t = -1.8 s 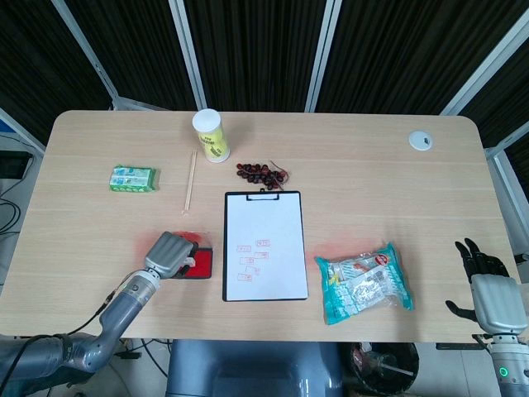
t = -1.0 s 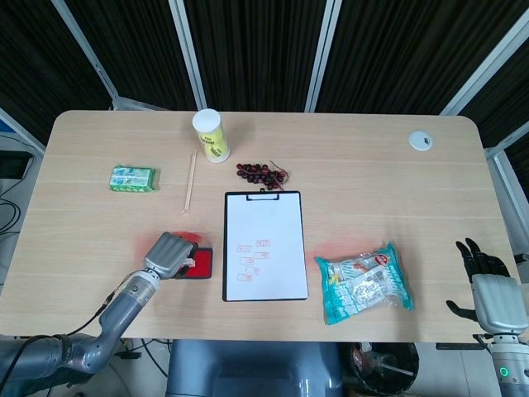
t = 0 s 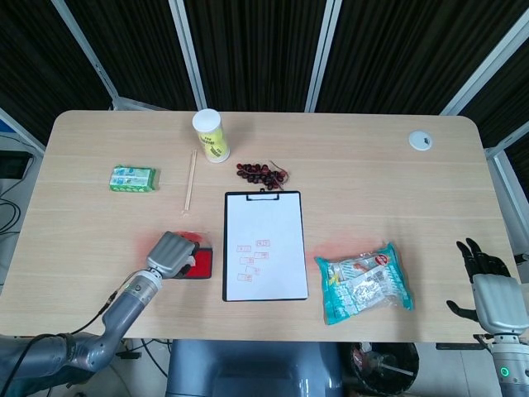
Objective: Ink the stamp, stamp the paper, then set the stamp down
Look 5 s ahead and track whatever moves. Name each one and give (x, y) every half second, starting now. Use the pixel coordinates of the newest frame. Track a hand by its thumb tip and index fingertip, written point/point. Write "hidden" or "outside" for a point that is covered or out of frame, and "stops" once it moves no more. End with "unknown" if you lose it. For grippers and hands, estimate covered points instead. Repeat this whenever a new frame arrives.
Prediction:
small white and red stamp: (188, 262) (188, 264) (200, 262) (232, 253) (260, 250) (275, 257) (278, 262) (276, 264) (278, 264) (279, 264) (270, 255)
left robot hand: (188, 266)/(193, 252) (188, 268)/(193, 255) (199, 267)/(204, 253) (232, 257)/(236, 244) (260, 254)/(264, 242) (275, 261)/(280, 249) (279, 266)/(283, 254) (277, 267)/(281, 256) (280, 267)/(284, 255) (280, 268)/(284, 256) (272, 260)/(276, 247)

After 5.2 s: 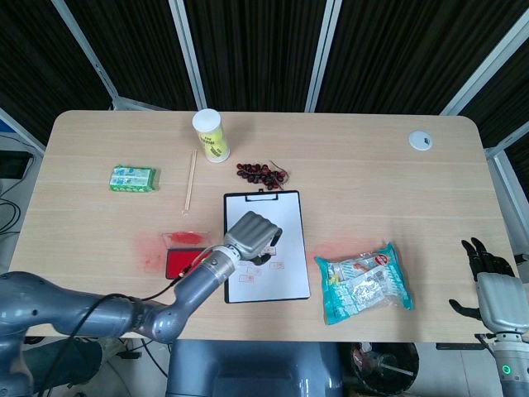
small white and red stamp: (267, 251) (203, 249) (148, 258) (143, 265) stops
left robot hand: (269, 256)/(273, 244) (203, 254)/(207, 241) (147, 263)/(150, 251) (142, 270)/(146, 258) (142, 269)/(146, 256) (141, 268)/(146, 256) (141, 267)/(145, 255) (139, 266)/(147, 254) (139, 267)/(147, 255) (138, 269)/(148, 256) (125, 252)/(139, 223)

